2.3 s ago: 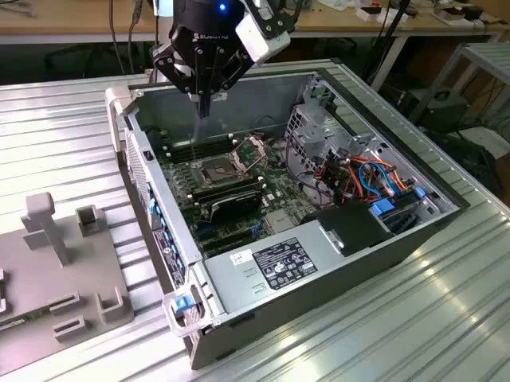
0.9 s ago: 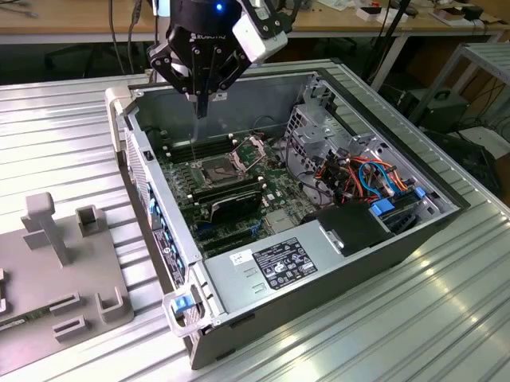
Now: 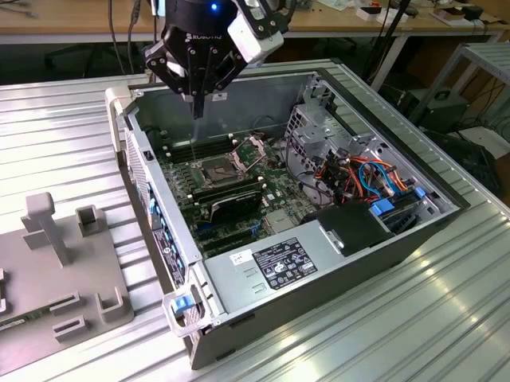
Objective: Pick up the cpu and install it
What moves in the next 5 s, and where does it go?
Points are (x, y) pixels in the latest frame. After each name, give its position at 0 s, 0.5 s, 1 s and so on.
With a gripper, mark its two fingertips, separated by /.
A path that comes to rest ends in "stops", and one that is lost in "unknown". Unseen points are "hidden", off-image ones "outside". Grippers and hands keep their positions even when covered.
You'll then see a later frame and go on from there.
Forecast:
gripper: (196, 114)/(196, 115) (192, 115)/(191, 115) (187, 116)/(187, 116) (182, 117)/(182, 117) (181, 117)/(181, 117) (180, 117)/(179, 117) (178, 117)/(177, 117) (177, 117)/(176, 118) stops

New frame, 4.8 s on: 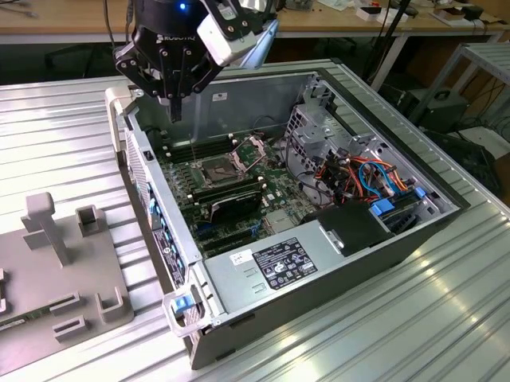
gripper: (175, 118)/(174, 118) (174, 118)/(173, 118) (173, 118)/(172, 118) (172, 118)/(172, 118) (172, 118)/(171, 118) (168, 119)/(167, 119) (164, 120)/(163, 120) (156, 121)/(155, 121) (150, 122)/(149, 122) stops

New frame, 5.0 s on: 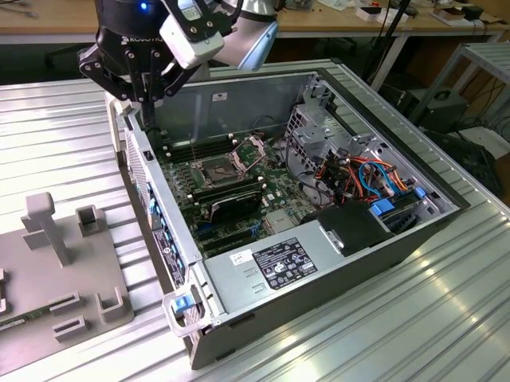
gripper: (149, 122)/(148, 122) (145, 123)/(144, 123) (141, 123)/(141, 123) (136, 124)/(135, 124) (126, 125)/(125, 126) (122, 126)/(121, 126) (121, 126)/(121, 126) (118, 127)/(117, 127) (111, 128)/(110, 128) (103, 129)/(102, 129) (92, 131)/(91, 131)

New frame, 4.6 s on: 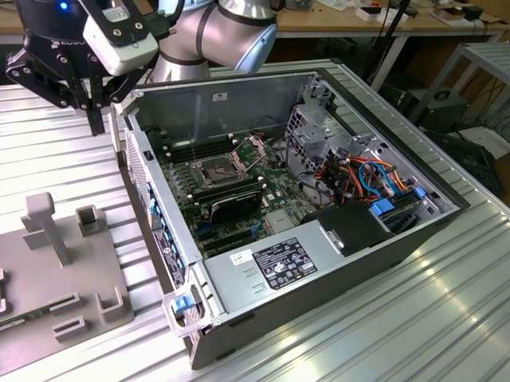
gripper: (100, 130)/(100, 130) (90, 132)/(89, 132) (81, 133)/(80, 133) (72, 135)/(71, 135) (68, 136)/(67, 136) (59, 137)/(58, 137) (47, 141)/(46, 141) (40, 148)/(39, 148) (34, 156)/(33, 156) (24, 161)/(23, 162) (12, 165)/(10, 165)

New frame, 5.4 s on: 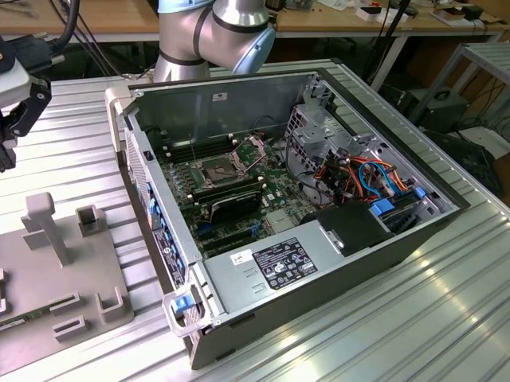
gripper: (10, 165)/(9, 165) outside outside outside outside outside outside outside outside outside outside

